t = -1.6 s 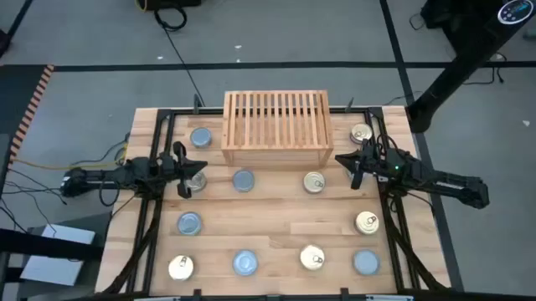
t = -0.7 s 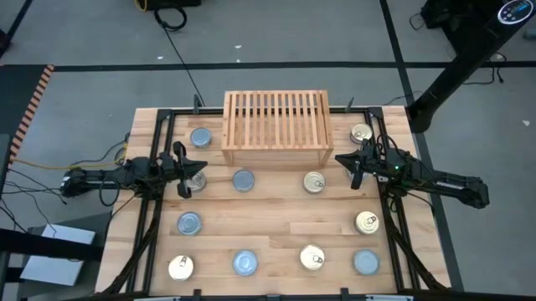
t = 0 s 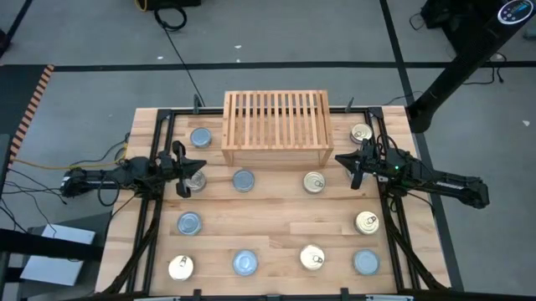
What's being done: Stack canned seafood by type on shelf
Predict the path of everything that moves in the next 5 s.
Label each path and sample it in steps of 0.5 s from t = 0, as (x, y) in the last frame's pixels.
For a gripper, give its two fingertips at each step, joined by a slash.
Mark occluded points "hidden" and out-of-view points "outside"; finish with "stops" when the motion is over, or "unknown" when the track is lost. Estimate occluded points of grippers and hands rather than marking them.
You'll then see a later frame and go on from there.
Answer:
robot's left gripper: (207, 163)/(207, 164) (211, 179)/(211, 179) (227, 184)/(226, 184) (231, 185)/(231, 185) (214, 195)/(214, 195) (205, 187)/(206, 188) (198, 184)/(202, 190) (195, 187)/(198, 192) (196, 191)/(196, 192) (213, 201)/(213, 201) (203, 194)/(203, 194)

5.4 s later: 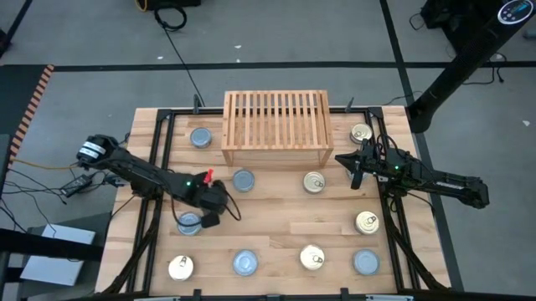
robot's left gripper: (216, 203)/(216, 203) (222, 202)/(223, 202) (224, 193)/(225, 197) (224, 190)/(225, 195) (223, 191)/(224, 197) (223, 194)/(224, 199) (224, 198)/(224, 199) (224, 198)/(224, 198) (226, 197)/(226, 197) stops
robot's right gripper: (334, 158)/(335, 156) (335, 158)/(335, 156) (335, 158)/(335, 156) (335, 157)/(335, 156) (335, 157)/(335, 156) (335, 157)/(335, 155) (335, 156)/(335, 154) (334, 166)/(334, 164) (335, 177)/(334, 175) stops

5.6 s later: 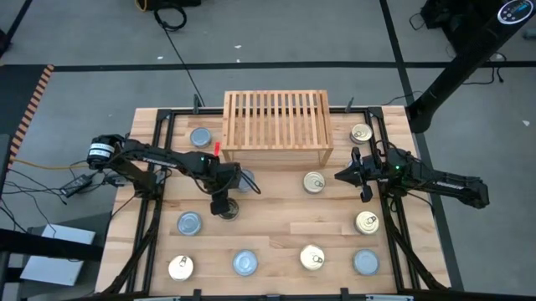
silver pull-tab seafood can: (229, 210) (229, 210) (229, 210) (229, 210) (229, 210) (229, 210) (229, 210) (240, 212) (257, 216) stops
robot's left gripper: (226, 199)/(226, 199) (231, 195)/(231, 195) (230, 199)/(230, 199) (228, 202)/(228, 202) (231, 203)/(231, 203) (228, 205)/(228, 205) (225, 207)/(225, 207) (240, 211)/(240, 211) (261, 215)/(261, 215) (255, 202)/(256, 204) (256, 203)/(256, 203)
robot's right gripper: (335, 178)/(334, 176) (335, 178)/(334, 176) (336, 172)/(335, 170) (337, 168)/(337, 166) (336, 156)/(336, 155) (329, 169)/(329, 169) (313, 179)/(313, 179) (300, 195)/(300, 195) (290, 211)/(290, 210) (279, 225)/(279, 224) (266, 225)/(266, 224)

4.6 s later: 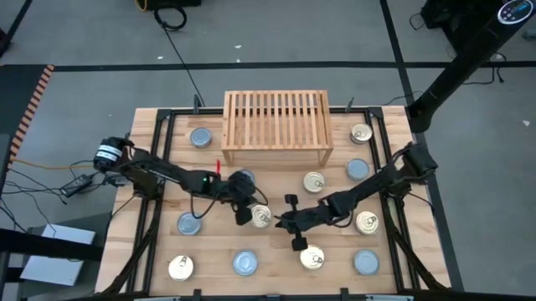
robot's right gripper: (275, 227)/(275, 226) (266, 223)/(266, 222) (268, 224)/(268, 223) (270, 226)/(269, 226) (267, 220)/(267, 220) (262, 219)/(262, 219) (268, 211)/(268, 211) (267, 225)/(266, 225) (264, 219)/(264, 219) (266, 219)/(266, 218) (268, 217)/(268, 216)

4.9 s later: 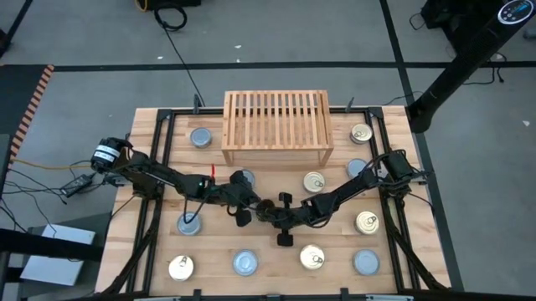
robot's left gripper: (260, 203)/(260, 204) (262, 208)/(262, 208) (263, 211)/(263, 214) (258, 204)/(255, 216) (258, 200)/(253, 214) (253, 193)/(249, 203) (245, 209)/(245, 209) (260, 215)/(260, 215) (263, 222)/(261, 226) (265, 195)/(262, 214) (265, 194)/(260, 212)
robot's right gripper: (268, 217)/(268, 216) (267, 211)/(267, 210) (268, 213)/(268, 212) (270, 218)/(270, 218) (288, 231)/(288, 231) (284, 230)/(284, 229) (274, 225)/(274, 225) stops

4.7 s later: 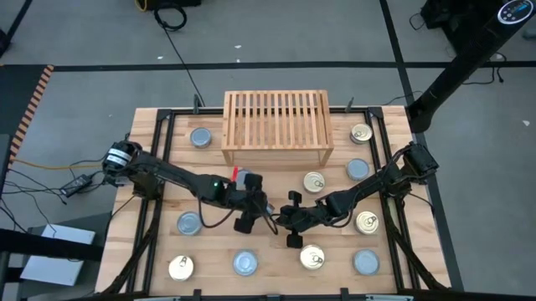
silver pull-tab seafood can: (265, 207) (263, 206) hidden (261, 196) (255, 166) hidden hidden hidden hidden hidden hidden
robot's left gripper: (266, 195)/(262, 214) (265, 196)/(259, 214) (264, 199)/(259, 212) (262, 193)/(259, 203) (253, 158)/(252, 168) (248, 108)/(250, 119) (240, 96)/(243, 106) (239, 93)/(242, 107) (238, 100)/(240, 116) (239, 105)/(240, 122) (243, 104)/(245, 114)

